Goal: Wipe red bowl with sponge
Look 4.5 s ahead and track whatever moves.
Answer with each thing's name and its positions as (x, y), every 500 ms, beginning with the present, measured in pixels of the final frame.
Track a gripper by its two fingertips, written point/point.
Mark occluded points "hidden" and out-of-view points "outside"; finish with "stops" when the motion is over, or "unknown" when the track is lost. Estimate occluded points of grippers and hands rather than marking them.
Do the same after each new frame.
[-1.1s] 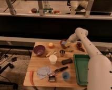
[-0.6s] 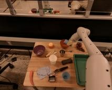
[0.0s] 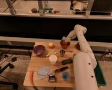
blue sponge: (65, 39) (63, 40) (64, 40) (65, 40) (64, 40) (65, 39) (65, 43) stops
robot gripper: (66, 42)/(65, 39) (63, 42)/(62, 39) (64, 43)/(63, 40) (65, 43)/(64, 40) (65, 43)/(64, 40) (65, 43)/(64, 39) (65, 44)/(63, 38) stops

